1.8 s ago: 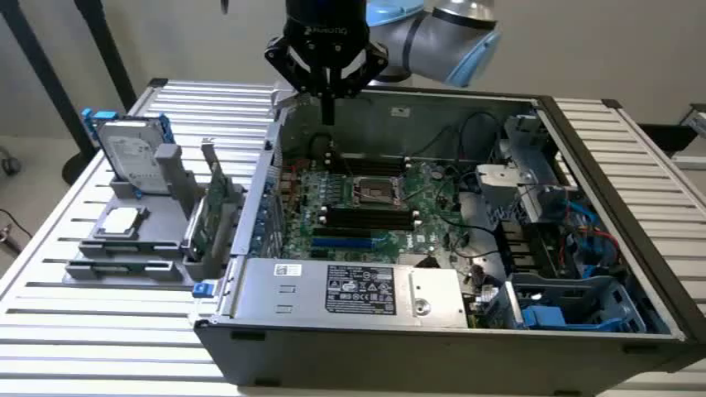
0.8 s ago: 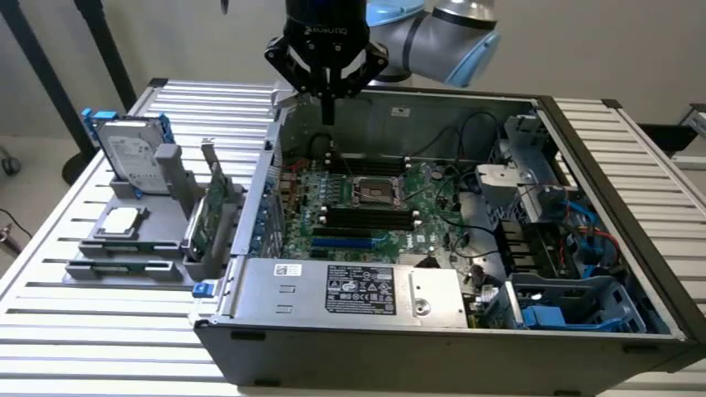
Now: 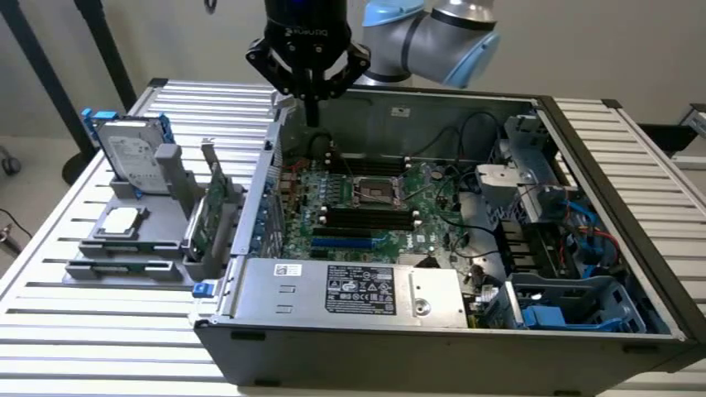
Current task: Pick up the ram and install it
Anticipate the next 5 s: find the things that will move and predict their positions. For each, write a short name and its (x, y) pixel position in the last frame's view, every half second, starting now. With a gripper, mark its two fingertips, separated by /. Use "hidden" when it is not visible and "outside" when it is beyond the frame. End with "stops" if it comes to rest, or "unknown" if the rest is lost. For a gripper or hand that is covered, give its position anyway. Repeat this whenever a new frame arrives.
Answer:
gripper: (318, 121)/(318, 121) (299, 123)/(299, 122) (280, 124)/(280, 124) (262, 125)/(261, 125) (243, 126)/(242, 126) (224, 128)/(223, 128) (205, 129)/(205, 129) (186, 130)/(186, 130) (172, 132)/(172, 132) (162, 135)/(162, 134) (153, 137)/(153, 137)

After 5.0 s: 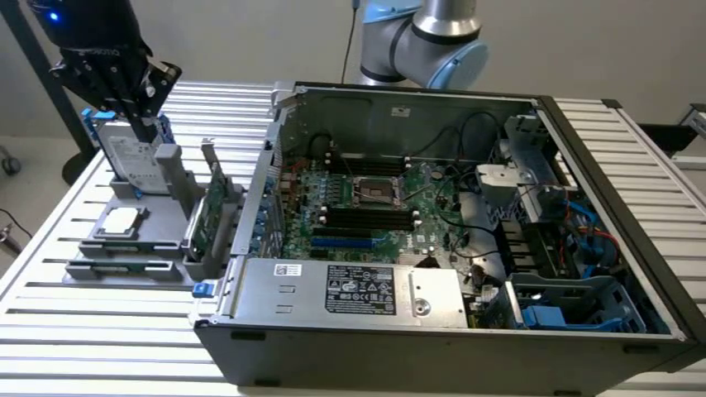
gripper: (153, 137)/(153, 137) (144, 139)/(144, 139) (137, 142)/(137, 142) (128, 144)/(127, 143) (118, 145)/(117, 145) (107, 145)/(107, 145) (98, 147)/(97, 147) (92, 154)/(92, 154) (90, 161)/(89, 161) (89, 168)/(89, 168) (90, 171)/(89, 171)

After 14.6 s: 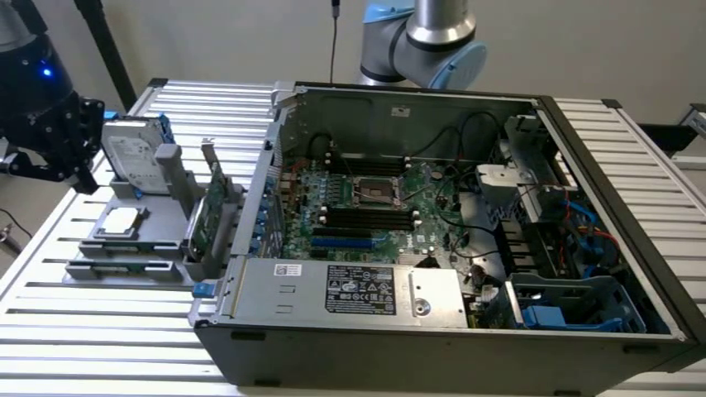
gripper: (88, 189)/(88, 189) (88, 193)/(88, 193) (88, 196)/(88, 196) (88, 198)/(88, 198) (89, 200)/(87, 202) (96, 200)/(84, 215) (100, 203)/(86, 222) (103, 208)/(89, 227) (106, 213)/(93, 232) (108, 218)/(96, 237) (111, 223)/(99, 242)

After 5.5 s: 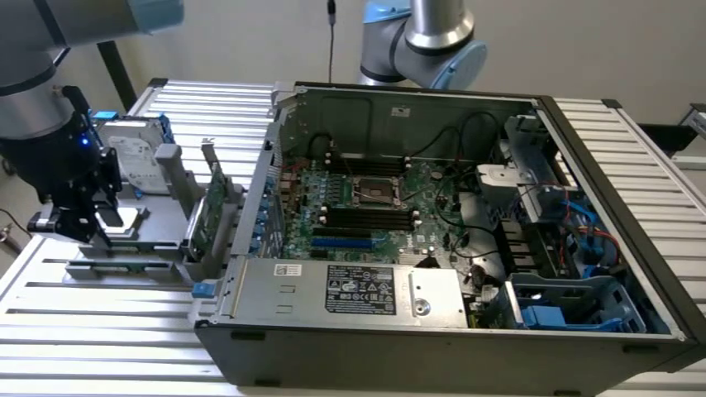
gripper: (114, 227)/(102, 247) (115, 230)/(103, 249) (114, 231)/(103, 250) (114, 234)/(102, 253) (114, 240)/(103, 260) (116, 244)/(105, 264) (117, 248)/(107, 268) (118, 251)/(108, 271) (119, 253)/(109, 273) stops

